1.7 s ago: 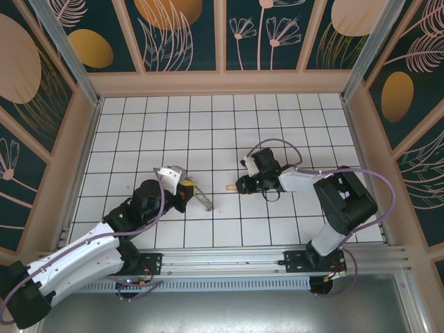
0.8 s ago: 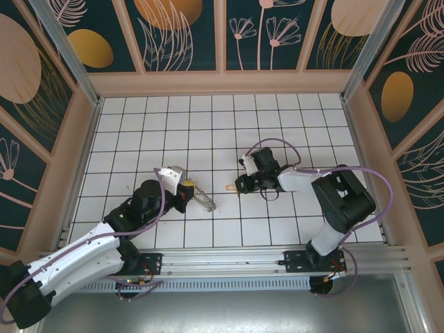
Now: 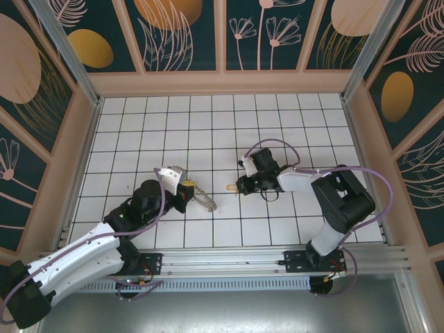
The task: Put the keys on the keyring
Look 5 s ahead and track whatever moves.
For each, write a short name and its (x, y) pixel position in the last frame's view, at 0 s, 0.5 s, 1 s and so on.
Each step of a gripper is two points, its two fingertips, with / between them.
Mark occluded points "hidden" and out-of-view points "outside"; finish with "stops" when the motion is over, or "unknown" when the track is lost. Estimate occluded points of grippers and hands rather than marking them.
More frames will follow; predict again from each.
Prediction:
large metal keyring with small rings: (201, 194) (204, 196) (216, 199) (225, 199) (229, 199) (232, 198) (230, 196) stops
robot's left gripper: (194, 184)/(194, 184) (196, 185)/(196, 185) (209, 183)/(209, 183) (223, 184)/(223, 184) stops
robot's right gripper: (238, 187)/(239, 186) (238, 184)/(238, 184) (237, 176)/(237, 176) (236, 182)/(236, 182) (236, 185)/(236, 185) (233, 184)/(233, 184) (235, 182)/(235, 182) stops

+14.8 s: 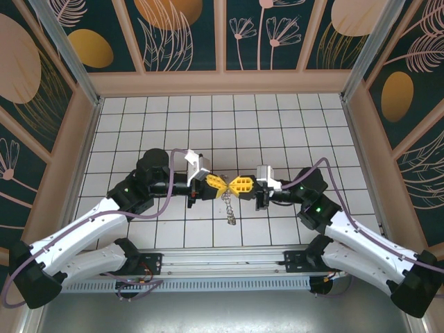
robot's right gripper: (230, 186)/(230, 186) (233, 189)/(233, 189) (234, 194)/(235, 190) (240, 182)/(242, 173) (232, 178)/(233, 172) (230, 185)/(231, 177) (228, 185)/(228, 182) (226, 182)/(226, 182) (225, 184)/(225, 184) (226, 186)/(226, 183) (226, 181)/(226, 181)

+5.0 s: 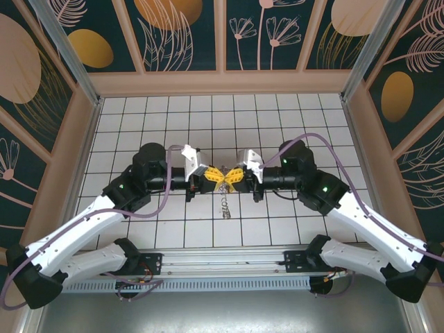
robot's left gripper: (225, 178)/(225, 180) (225, 183)/(225, 183) (228, 181)/(228, 181) (228, 178)/(228, 178) (225, 168)/(226, 171) (224, 173)/(225, 176) (226, 177)/(226, 177) (228, 177)/(228, 177) (227, 171)/(228, 174) (230, 177)/(230, 177) (232, 177)/(232, 177)
robot's right gripper: (226, 180)/(226, 180) (228, 183)/(228, 183) (230, 182)/(230, 180) (231, 178)/(231, 178) (229, 174)/(229, 174) (230, 177)/(230, 177) (230, 178)/(231, 177) (231, 176)/(231, 176) (229, 174)/(229, 174) (232, 179)/(232, 175) (233, 178)/(233, 172)

